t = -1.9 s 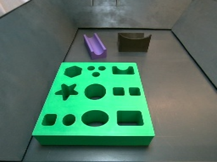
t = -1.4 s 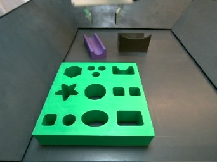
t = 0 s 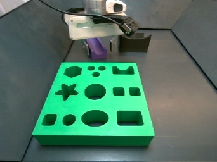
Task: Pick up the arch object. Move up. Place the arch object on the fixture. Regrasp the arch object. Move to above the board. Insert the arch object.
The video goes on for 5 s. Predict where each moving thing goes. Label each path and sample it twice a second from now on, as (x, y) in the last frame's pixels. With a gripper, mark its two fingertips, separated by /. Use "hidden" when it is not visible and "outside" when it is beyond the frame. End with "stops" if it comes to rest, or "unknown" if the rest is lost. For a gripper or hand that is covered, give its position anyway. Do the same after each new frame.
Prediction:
purple arch block: (95, 46) (97, 46) (98, 46) (98, 43) (99, 33) (99, 22) (99, 8) (104, 2) (116, 2) (126, 3) (134, 5)
gripper: (110, 51)/(90, 54) (104, 52)/(95, 54) (106, 51)/(97, 53) (107, 50)/(97, 51) (106, 39)/(96, 40) (107, 27)/(96, 29) (106, 12)/(95, 14) (112, 4)/(101, 5) (123, 3)/(113, 4) (133, 3)/(122, 4) (143, 7)/(131, 8)

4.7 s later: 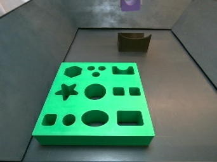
purple arch block: (130, 4) (137, 6) (136, 9) (135, 13) (135, 17) (134, 30) (135, 34) stops
gripper: (137, 5)/(126, 7) (146, 7)/(134, 8) (145, 7)/(134, 7) (145, 7)/(134, 6) (144, 13)/(133, 13) (142, 30)/(132, 29) (142, 34)/(132, 34) (149, 32)/(127, 31) (154, 14)/(129, 15) outside outside

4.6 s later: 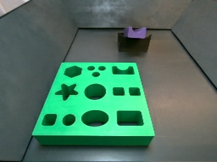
purple arch block: (135, 34) (135, 34) (135, 34) (135, 34) (135, 34) (135, 34) (135, 34) (135, 34) (135, 34) (135, 34) (136, 26)
gripper: outside outside outside outside outside outside outside outside (152, 13)/(129, 14) (149, 30)/(128, 31) (144, 28)/(134, 28)

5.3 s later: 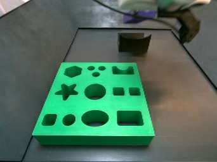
purple arch block: (139, 14) (141, 0) (129, 0) (112, 0) (103, 0) (103, 0) (111, 4) (127, 26) (131, 42) (126, 44) (127, 50)
gripper: (147, 16)/(137, 15) outside outside outside outside outside outside (138, 16)/(121, 15) (141, 34)/(125, 33) (134, 32)/(118, 32) (138, 38)/(123, 38)

